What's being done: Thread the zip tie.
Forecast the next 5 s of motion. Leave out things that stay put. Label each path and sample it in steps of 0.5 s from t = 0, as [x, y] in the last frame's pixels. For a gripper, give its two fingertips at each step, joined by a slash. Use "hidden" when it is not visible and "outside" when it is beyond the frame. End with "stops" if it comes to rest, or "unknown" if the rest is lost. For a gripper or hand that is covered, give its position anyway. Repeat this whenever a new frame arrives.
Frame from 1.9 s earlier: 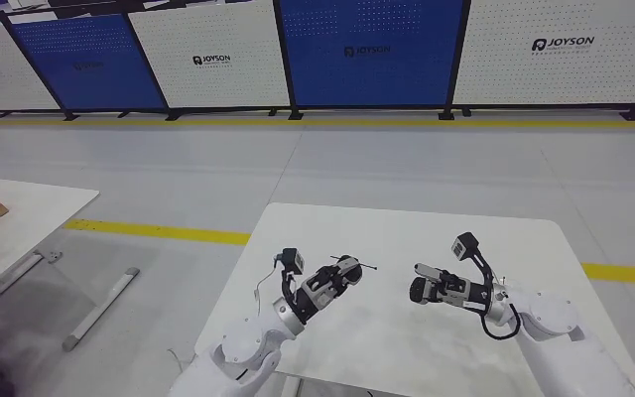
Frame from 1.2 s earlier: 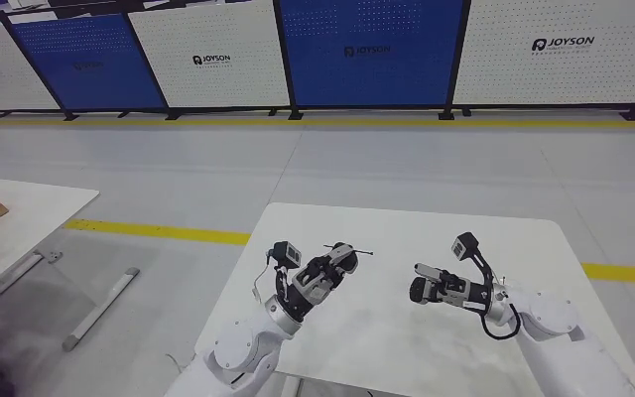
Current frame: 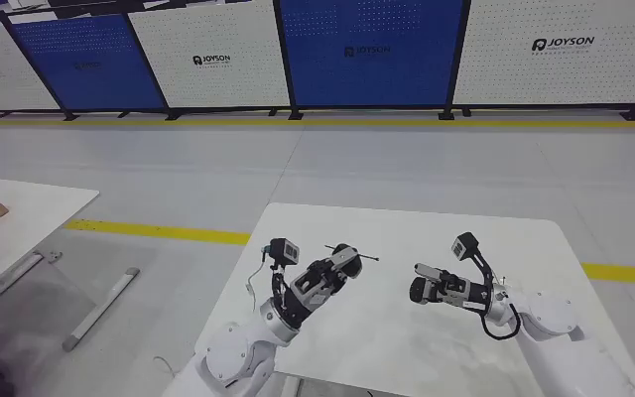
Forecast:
black zip tie: [352, 252] [360, 282] [353, 285] [350, 299] [350, 276] [351, 261] [352, 260] [353, 268] [357, 284] [356, 289] [362, 278]
robot's left gripper: [355, 247]/[355, 247] [364, 278]/[364, 278] [358, 280]/[358, 280] [355, 295]/[355, 295] [360, 275]/[360, 275] [355, 258]/[355, 257] [354, 256]/[354, 256] [360, 267]/[360, 267] [365, 288]/[365, 288] [359, 288]/[360, 288] [367, 286]/[367, 287]

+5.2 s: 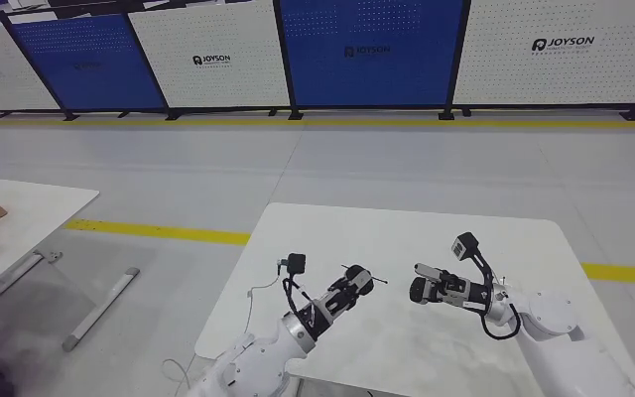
black zip tie: [364, 274] [369, 275] [378, 288] [376, 283] [379, 292] stops
robot's left gripper: [369, 270]/[370, 270] [372, 266]/[373, 266] [384, 284]/[384, 284] [382, 278]/[383, 278] [384, 288]/[384, 288] stops
robot's right gripper: [418, 266]/[410, 289] [418, 266]/[410, 289] [418, 266]/[410, 289] [418, 266]/[410, 289] [418, 266]/[410, 289] [417, 264]/[411, 286] [439, 252]/[463, 272] [438, 252]/[462, 272] [459, 251]/[494, 269] [470, 260]/[510, 274] [469, 265]/[512, 278]

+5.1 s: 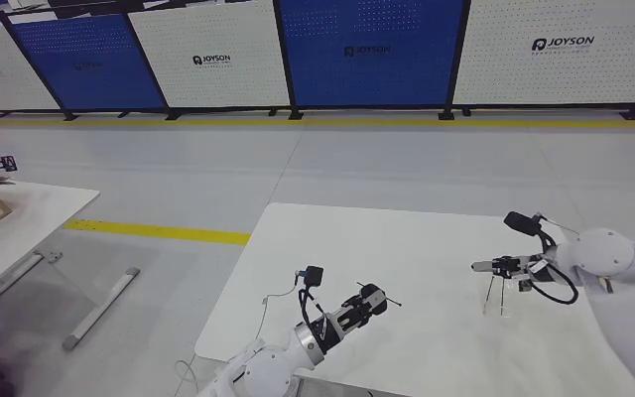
robot's right gripper: [472, 267]/[518, 282] [473, 269]/[523, 285] [468, 277]/[519, 292] [463, 276]/[512, 289] [461, 282]/[511, 293] [462, 281]/[510, 292] [470, 277]/[521, 288] [475, 277]/[525, 290] [487, 283]/[513, 291] stops

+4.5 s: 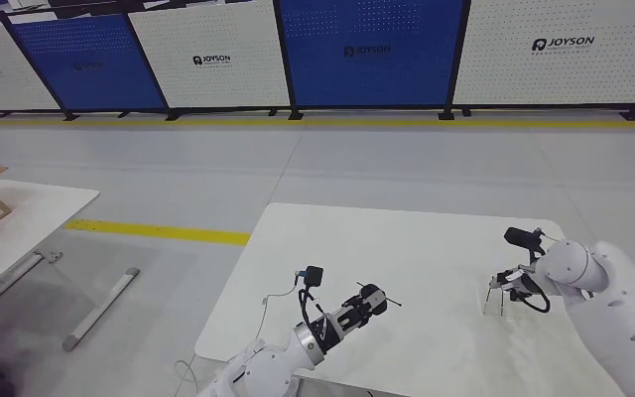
robot's right gripper: [488, 284]/[513, 292] [489, 284]/[516, 294] [491, 287]/[510, 293] [489, 284]/[509, 291] [495, 289]/[506, 293] [494, 290]/[506, 294] [497, 293]/[505, 295] stops

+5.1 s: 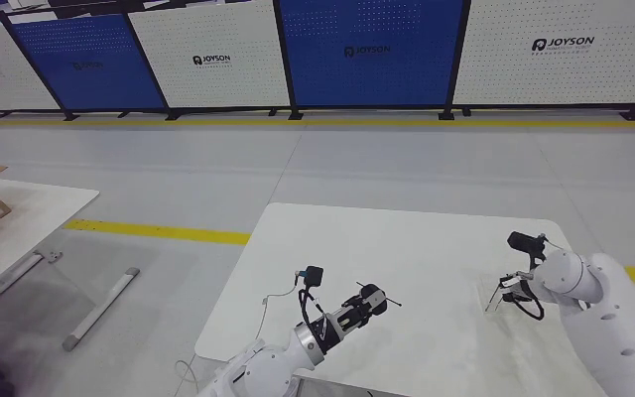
black zip tie: [379, 294] [379, 294] [379, 294] [379, 294] [379, 294] [379, 294] [379, 294] [395, 306] [394, 303] [389, 295] [383, 287]
black zip tie: [506, 294] [513, 287] [519, 280] [525, 277] [526, 287] [513, 282] [505, 281] [504, 282] [491, 283] [475, 284] [459, 285]
robot's left gripper: [384, 290]/[385, 290] [384, 290]/[385, 290] [384, 290]/[385, 290] [384, 290]/[385, 290] [384, 290]/[385, 290] [384, 290]/[385, 290] [384, 290]/[385, 290] [400, 303]/[400, 303] [405, 304]/[405, 304] [387, 282]/[388, 282] [387, 282]/[388, 282]
robot's right gripper: [502, 291]/[502, 291] [520, 275]/[521, 275] [522, 278]/[522, 278] [530, 268]/[531, 268] [523, 283]/[523, 283] [516, 273]/[516, 273] [504, 276]/[505, 276] [504, 276]/[505, 276] [504, 276]/[505, 276] [501, 276]/[502, 277] [455, 279]/[455, 279]

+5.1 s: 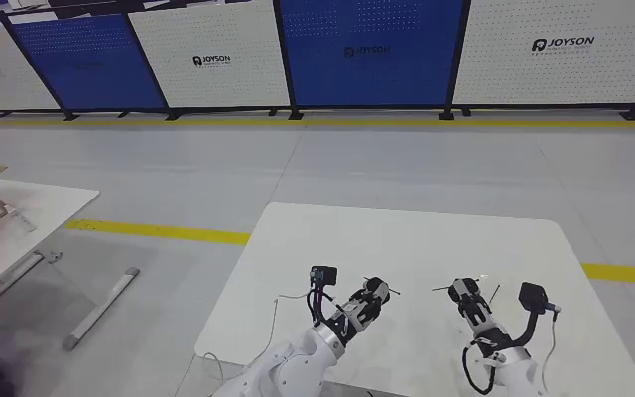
black zip tie: [455, 285] [447, 291] [440, 297] [434, 300] [432, 301] [432, 301] [426, 297] [420, 293] stops
robot's right gripper: [455, 279]/[455, 279] [440, 289]/[440, 289] [440, 289]/[440, 289] [431, 294]/[431, 294] [431, 294]/[431, 294] [431, 294]/[431, 294] [418, 291]/[418, 291] [416, 287]/[416, 287] [421, 285]/[421, 286] stops

